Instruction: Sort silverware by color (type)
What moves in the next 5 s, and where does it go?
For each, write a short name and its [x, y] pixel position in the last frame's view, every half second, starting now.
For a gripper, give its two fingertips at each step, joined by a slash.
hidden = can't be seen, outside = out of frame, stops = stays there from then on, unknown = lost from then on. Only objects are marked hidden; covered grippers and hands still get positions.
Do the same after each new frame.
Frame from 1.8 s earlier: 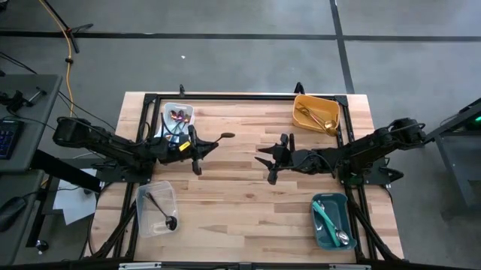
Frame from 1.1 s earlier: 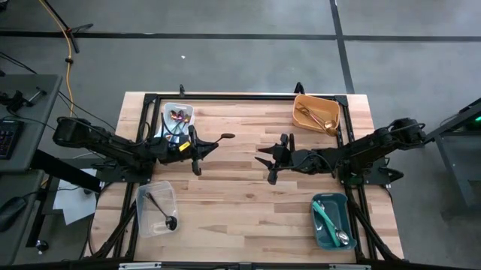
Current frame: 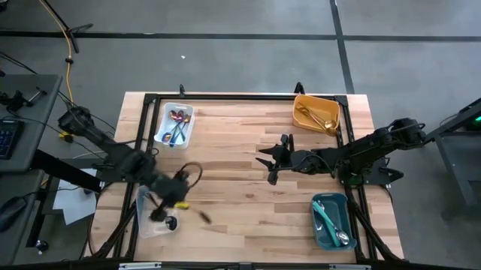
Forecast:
black metal spoon: [195, 211] [163, 217] [159, 210] [156, 211] [154, 210] [156, 220] [157, 219] [158, 217] stops
robot's left gripper: [189, 207]/[189, 207] [153, 216]/[153, 216] [148, 210]/[148, 210] [146, 211]/[146, 211] [143, 208]/[143, 208] [145, 220]/[145, 220] [146, 220]/[146, 220] [149, 218]/[149, 218] [150, 218]/[150, 219] [150, 217]/[150, 220] [154, 217]/[154, 221]

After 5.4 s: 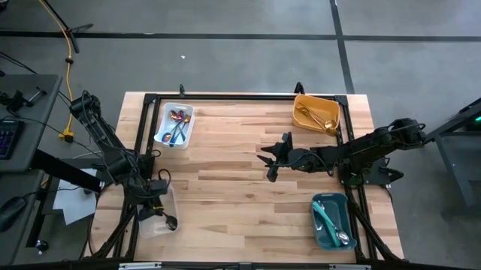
robot's left gripper: [162, 210]/[161, 215] [165, 210]/[164, 215] [166, 212]/[164, 218] [196, 170]/[195, 178] [206, 151]/[206, 158] stops
robot's right gripper: [257, 155]/[260, 149] [257, 156]/[260, 149] [257, 155]/[260, 149] [257, 150]/[260, 144] [254, 150]/[257, 144] stops

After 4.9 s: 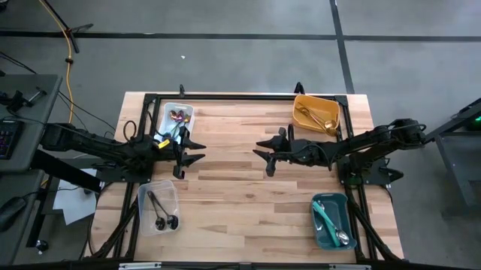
robot's left gripper: [206, 148]/[206, 155] [203, 145]/[203, 152] [191, 148]/[191, 154] [191, 159]/[191, 159] stops
robot's right gripper: [253, 150]/[255, 144] [253, 150]/[255, 144] [254, 154]/[256, 147] [254, 153]/[256, 147] [254, 153]/[256, 147] [254, 153]/[256, 147] [254, 153]/[256, 147] [254, 153]/[256, 147] [253, 153]/[256, 147] [256, 155]/[258, 149] [286, 147]/[286, 140]

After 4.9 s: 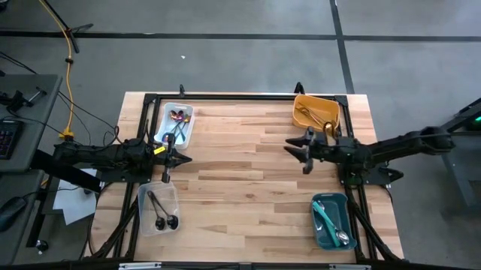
robot's right gripper: [283, 146]/[284, 140] [292, 134]/[294, 129] [295, 155]/[295, 149] [297, 149]/[298, 145] [301, 150]/[301, 150] stops

